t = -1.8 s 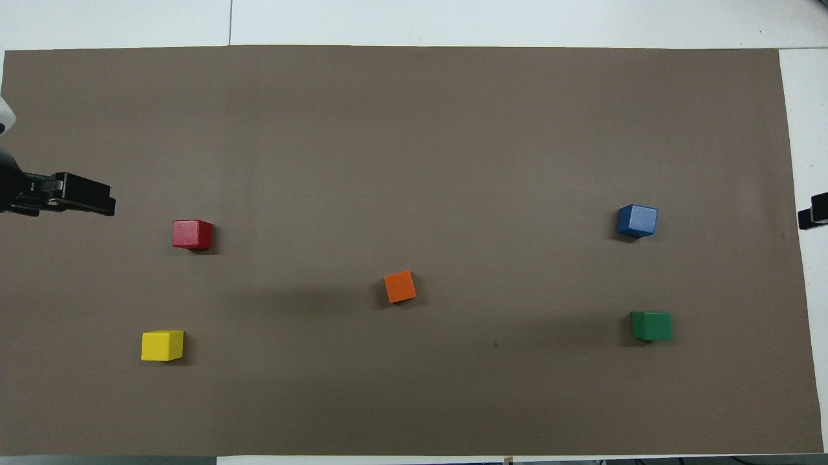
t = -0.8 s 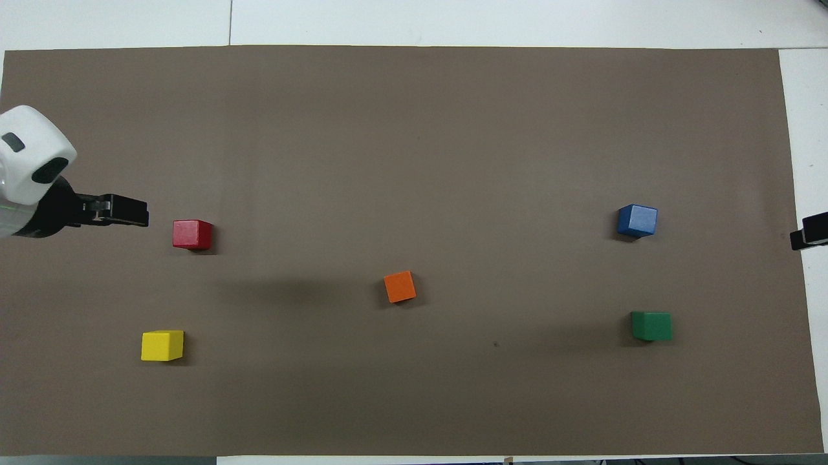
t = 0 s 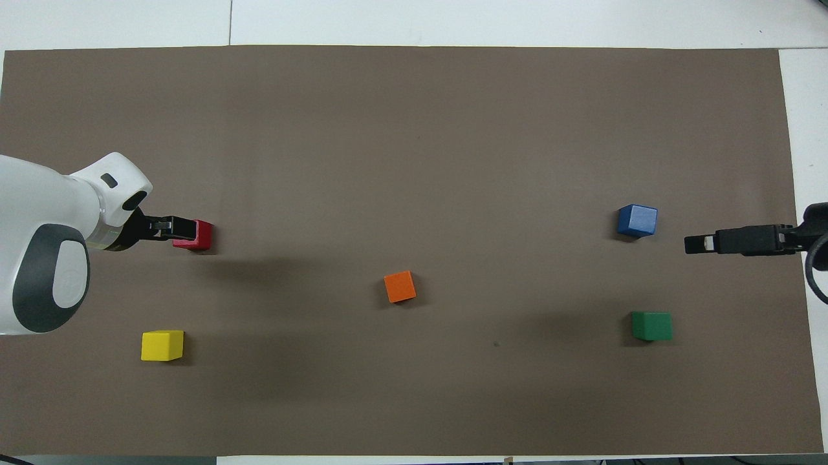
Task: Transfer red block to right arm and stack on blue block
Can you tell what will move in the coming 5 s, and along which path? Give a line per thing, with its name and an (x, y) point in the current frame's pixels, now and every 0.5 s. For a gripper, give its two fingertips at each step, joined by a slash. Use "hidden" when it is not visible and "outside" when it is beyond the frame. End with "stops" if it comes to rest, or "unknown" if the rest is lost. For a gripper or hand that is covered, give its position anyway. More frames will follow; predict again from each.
red block: (193, 235) (193, 235) (193, 235) (190, 234) (211, 250) (290, 291) (334, 272) (372, 276) (390, 294) stops
robot's left gripper: (187, 231)/(135, 232) (199, 221)/(150, 223) (213, 222)/(168, 224) (202, 225)/(176, 230) (222, 224)/(193, 243) (298, 266)/(280, 304) (345, 235)/(346, 278) (373, 255)/(377, 296) (397, 277)/(400, 318) stops
robot's right gripper: (723, 245)/(690, 245) (644, 250)/(638, 253) (573, 261)/(592, 265) (487, 280)/(523, 276) (449, 285)/(491, 269) (437, 286)/(478, 269) (398, 295)/(438, 277) (378, 296)/(419, 277) (374, 296)/(414, 278) (373, 290)/(402, 276) (373, 286)/(396, 275)

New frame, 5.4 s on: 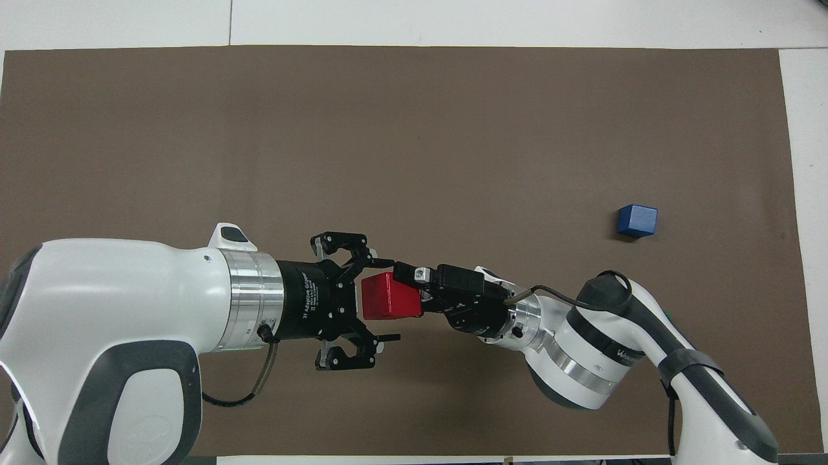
red block: (391, 296) (386, 278) (386, 251) (405, 244) (460, 253) (551, 255) (632, 247) (658, 241) (657, 233) (655, 226) (653, 219)
robot's left gripper: (389, 264)/(394, 331) (351, 237)/(360, 310) (266, 206)/(270, 275) (192, 206)/(169, 264) (119, 187)/(63, 228) (97, 188)/(27, 213) (110, 235)/(43, 245) (129, 224)/(62, 231) stops
robot's right gripper: (372, 283)/(395, 271) (366, 271)/(389, 258) (362, 237)/(383, 217) (390, 235)/(391, 212) (448, 250)/(431, 230) (559, 243)/(528, 236) (652, 230)/(615, 226) (683, 226)/(647, 223) (671, 225)/(638, 221) (671, 216)/(640, 211) (675, 208)/(643, 201)

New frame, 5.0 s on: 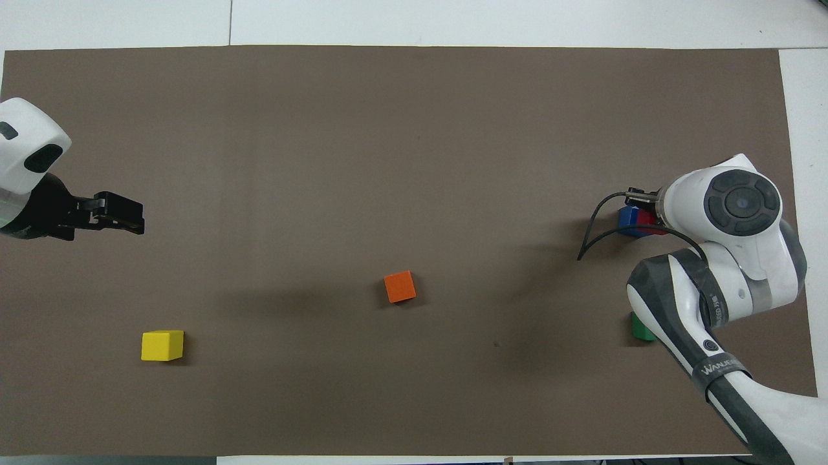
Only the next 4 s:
robot's left gripper: (134, 224)/(67, 231) (133, 222)/(66, 229) (131, 222)/(63, 229) (121, 223)/(51, 230) (114, 223)/(43, 230) (117, 227)/(47, 235) (125, 227)/(57, 234) stops
robot's right gripper: (674, 208)/(643, 200) (667, 197)/(636, 189) (665, 199)/(635, 190) (668, 201)/(631, 189) (688, 201)/(637, 188) (766, 180)/(703, 171) outside/(759, 211) outside/(783, 235) (822, 231)/(751, 227)

